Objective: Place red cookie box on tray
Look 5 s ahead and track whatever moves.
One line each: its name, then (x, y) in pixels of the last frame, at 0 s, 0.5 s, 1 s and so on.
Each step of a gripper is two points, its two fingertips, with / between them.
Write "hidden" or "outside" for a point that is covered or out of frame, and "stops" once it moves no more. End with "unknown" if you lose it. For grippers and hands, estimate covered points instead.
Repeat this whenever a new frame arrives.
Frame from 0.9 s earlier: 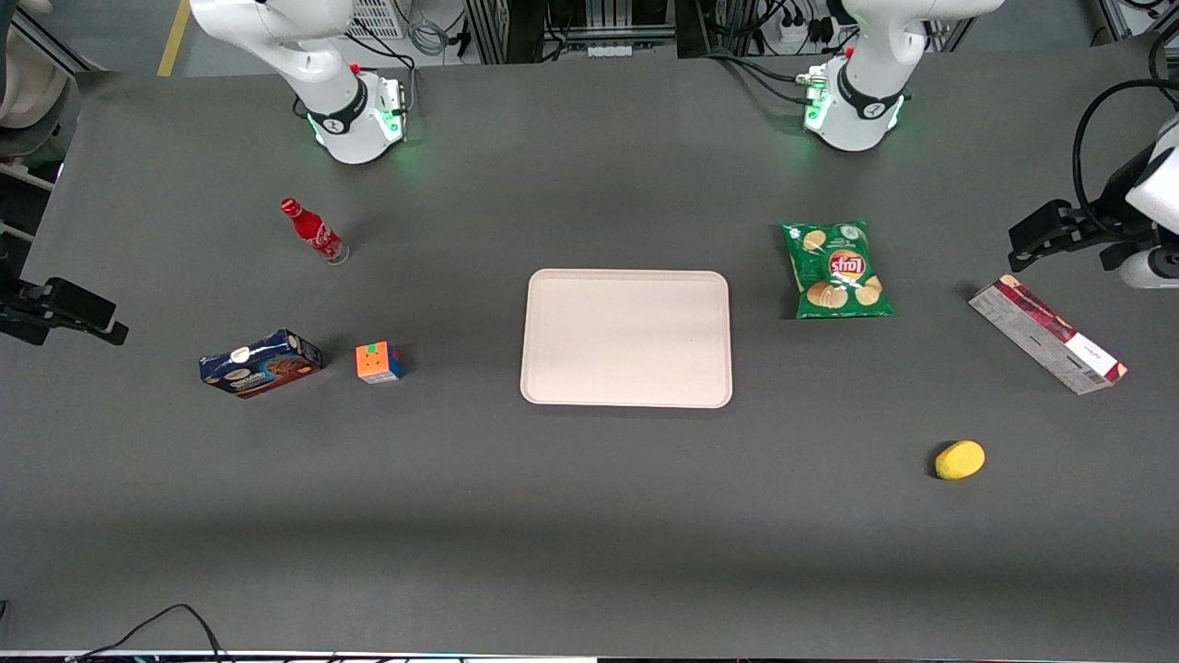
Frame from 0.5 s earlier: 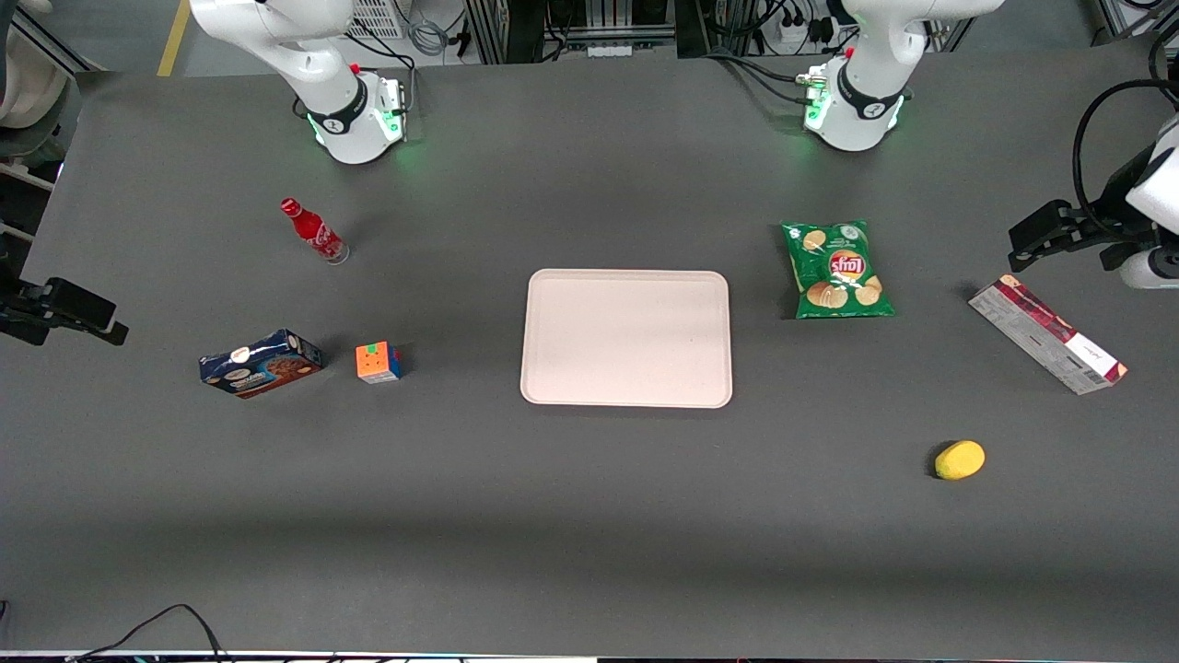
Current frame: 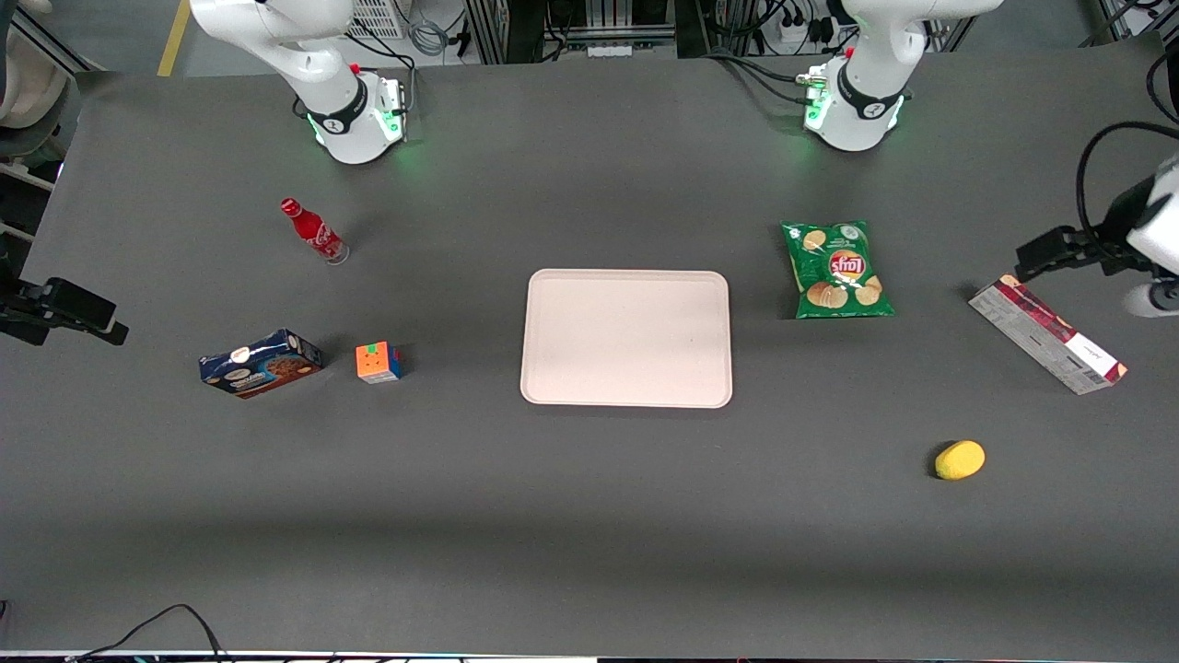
red cookie box: (1048, 335) (1048, 335) (1048, 335) (1048, 335) (1048, 335) (1048, 335) (1048, 335) (1053, 335) (1028, 346) (936, 339) (804, 319)
gripper: (1018, 275)/(1097, 269) (1058, 306)/(1119, 278) (1079, 340)/(1128, 309) (1060, 341)/(1102, 310) (1044, 346)/(1081, 316) (1034, 347)/(1069, 318) (1036, 346)/(1055, 331) (1045, 342)/(1053, 339) (1026, 352)/(1034, 351) (937, 344)/(947, 345) (792, 315)/(802, 315)

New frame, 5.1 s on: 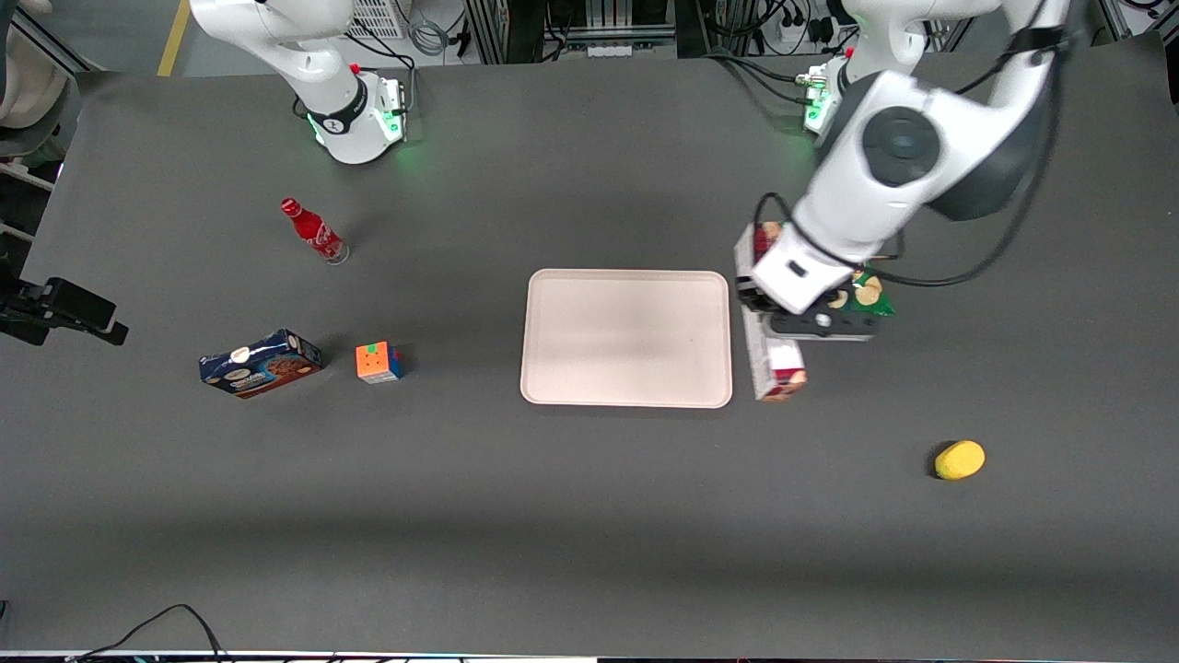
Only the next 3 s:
red cookie box: (768, 313) (727, 316) (714, 323) (709, 328) stops
gripper: (762, 317)/(772, 317) (717, 315)/(725, 315) (702, 319)/(710, 319) (700, 326)/(708, 326) (703, 331)/(711, 331) (691, 335)/(721, 336) (719, 374)/(774, 371)

